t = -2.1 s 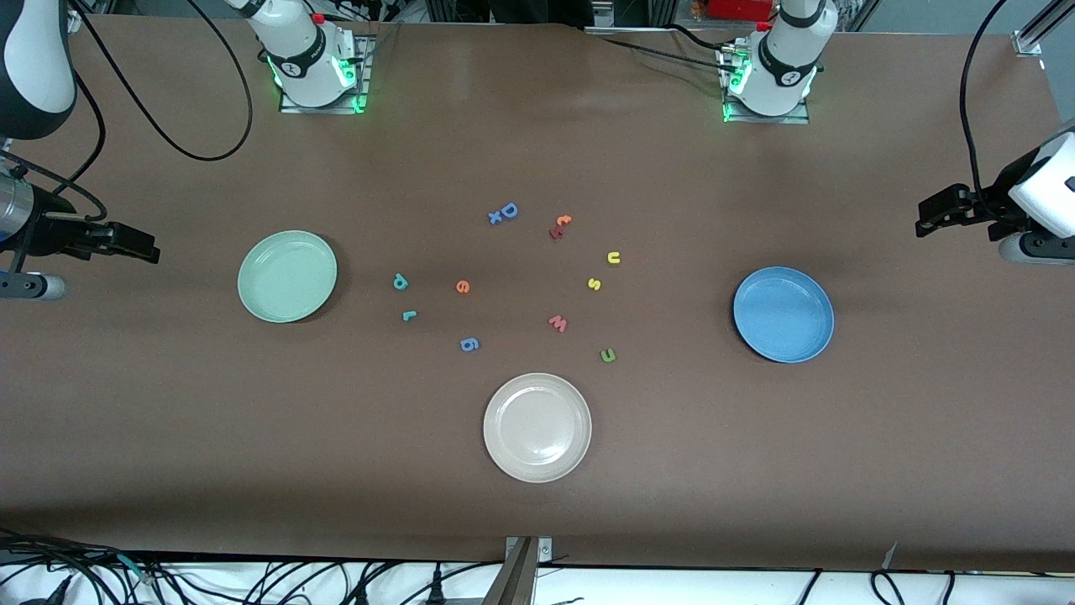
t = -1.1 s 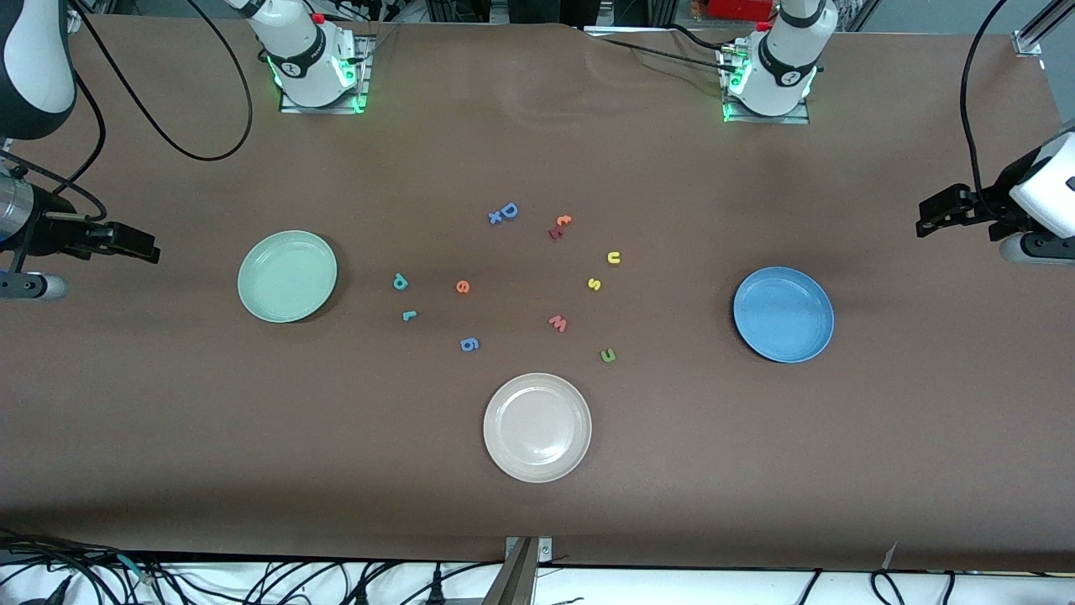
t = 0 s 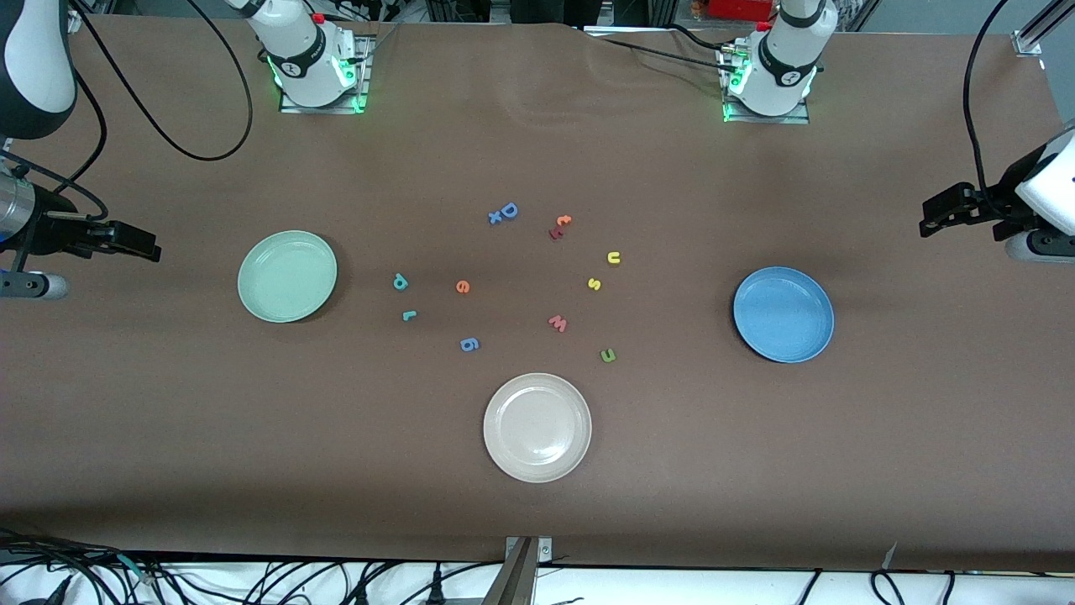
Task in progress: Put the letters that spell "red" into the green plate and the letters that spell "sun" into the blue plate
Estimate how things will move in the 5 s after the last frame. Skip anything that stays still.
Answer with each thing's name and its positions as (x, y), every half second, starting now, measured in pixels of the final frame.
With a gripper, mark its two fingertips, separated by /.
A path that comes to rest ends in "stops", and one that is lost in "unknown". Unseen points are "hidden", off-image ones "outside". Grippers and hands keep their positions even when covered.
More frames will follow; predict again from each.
robot's left gripper: (924, 230)/(993, 233) (925, 230)/(994, 233) (924, 228)/(992, 232) (923, 227)/(990, 230) (916, 203)/(981, 206) (912, 190)/(977, 195) (829, 231)/(885, 241) (804, 264)/(861, 277) (754, 267)/(810, 287) (719, 261)/(775, 280) (677, 268)/(725, 285)
robot's right gripper: (95, 253)/(156, 256) (132, 254)/(192, 259) (229, 272)/(284, 285) (306, 293)/(354, 306) (359, 278)/(403, 286) (371, 284)/(412, 289) (382, 285)/(411, 289) (391, 287)/(405, 288) (385, 281)/(399, 283) (304, 282)/(319, 283) (259, 285)/(274, 285)

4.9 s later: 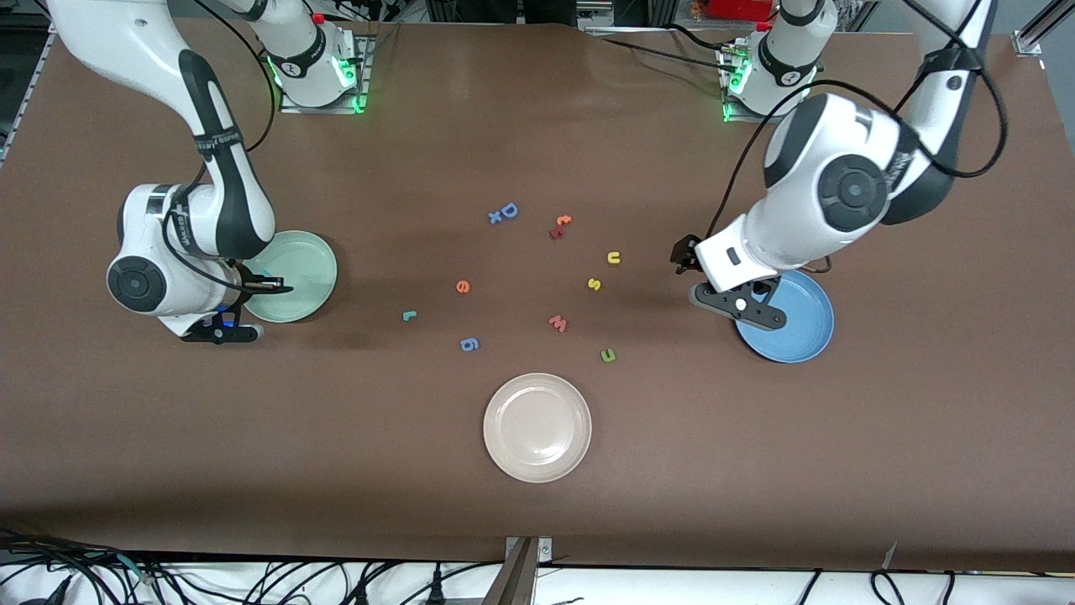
robot's left gripper: (681, 268)/(729, 285) (635, 254)/(684, 267) (622, 252)/(667, 261) (602, 242)/(643, 244) (598, 253)/(638, 254) (594, 252)/(632, 254) (594, 254)/(631, 257) (596, 257)/(628, 261) (602, 259)/(621, 262) (606, 261)/(617, 262) (609, 264)/(620, 266)
robot's right gripper: (260, 284)/(274, 284) (262, 287)/(283, 287) (273, 297)/(316, 299) (341, 296)/(383, 305) (368, 307)/(408, 319) (388, 310)/(426, 323) (396, 312)/(425, 323) (406, 317)/(415, 321) (398, 313)/(408, 317) (339, 301)/(350, 305) (272, 278)/(283, 280)

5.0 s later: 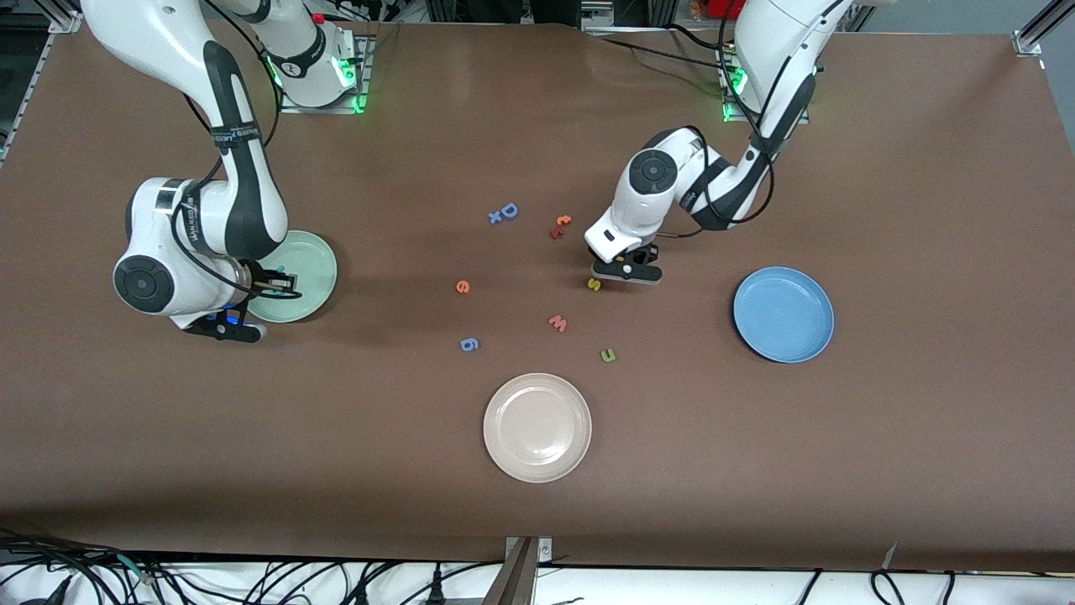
robot's left gripper: (609, 265)/(621, 267) (658, 288)/(671, 290) (738, 311)/(750, 316) (760, 313)/(777, 321) (730, 303)/(772, 320) (663, 284)/(706, 298) (618, 279)/(661, 296) (585, 283)/(626, 299) (582, 287)/(623, 303) stops
robot's right gripper: (272, 277)/(283, 278) (280, 266)/(291, 268) (276, 268)/(296, 270) (289, 274)/(334, 284) (376, 275)/(420, 290) (428, 287)/(469, 297) (436, 288)/(476, 297) (443, 284)/(478, 291) (456, 288)/(468, 290) (397, 281)/(411, 285) (295, 268)/(309, 271)

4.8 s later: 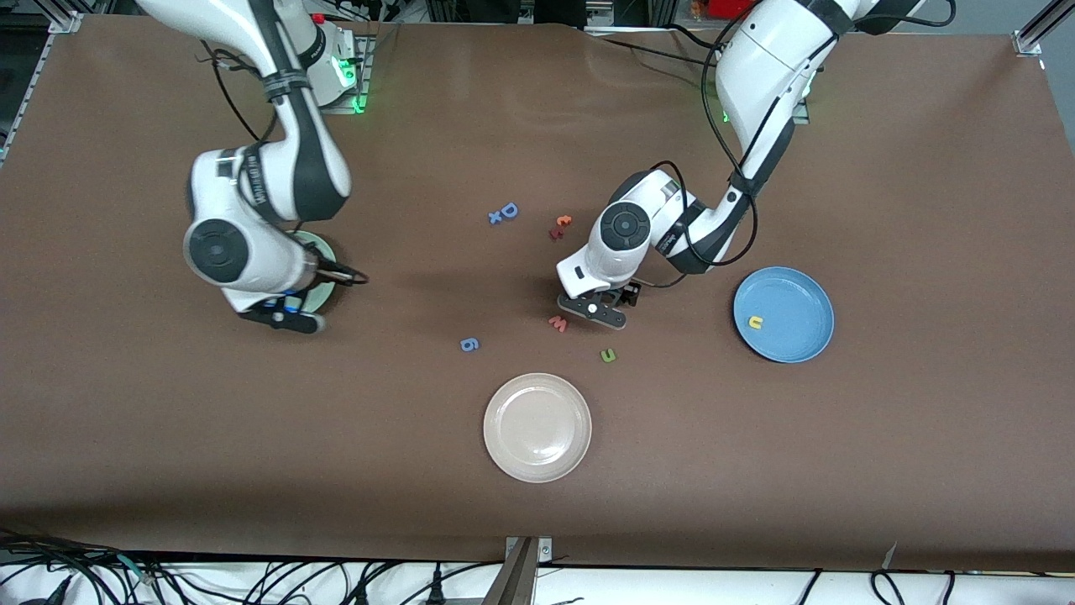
robot's left gripper: (576, 285)/(616, 300) (576, 284)/(615, 299) (578, 285)/(614, 299) (583, 284)/(610, 294) (584, 284)/(607, 292) (587, 285)/(602, 290) (589, 285)/(600, 290) (594, 291)/(606, 295) (646, 309)/(658, 315) (735, 332)/(747, 341) (795, 331)/(806, 340)
robot's right gripper: (329, 272)/(343, 275) (283, 267)/(296, 269) (288, 270)/(301, 272) (277, 271)/(314, 277) (225, 269)/(274, 278) (177, 249)/(235, 257) (127, 228)/(190, 239) (129, 240)/(186, 250) (85, 230)/(147, 238) (96, 233)/(157, 238) (86, 231)/(149, 237)

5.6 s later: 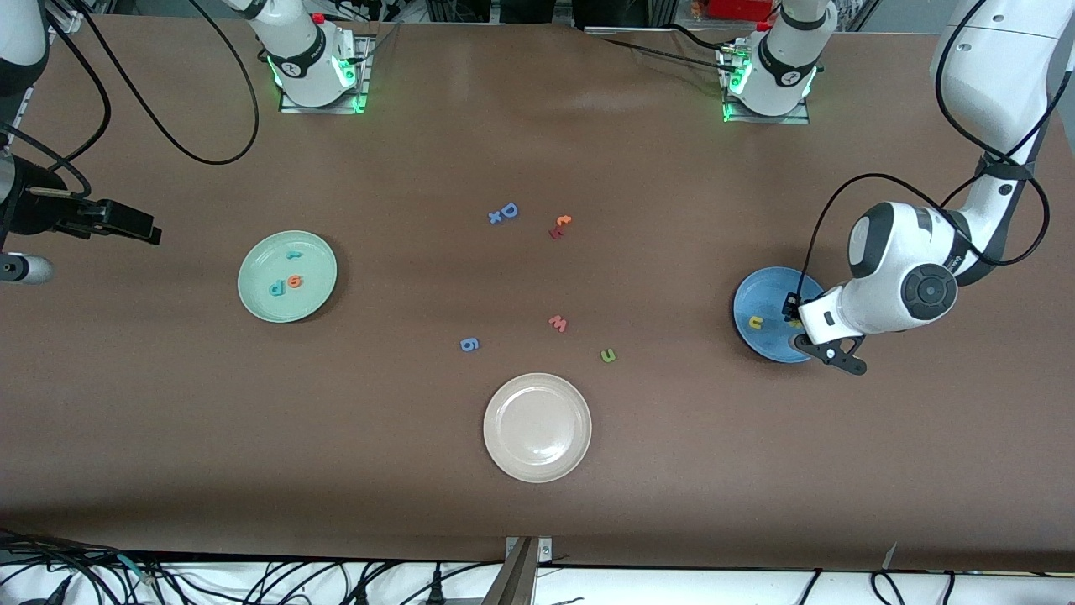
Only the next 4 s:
robot's left gripper: (789, 317)/(807, 325) (735, 310)/(779, 321) (648, 304)/(694, 308) (594, 328)/(638, 322) (592, 346)/(635, 337) (592, 350)/(633, 341) (592, 354)/(631, 346) stops

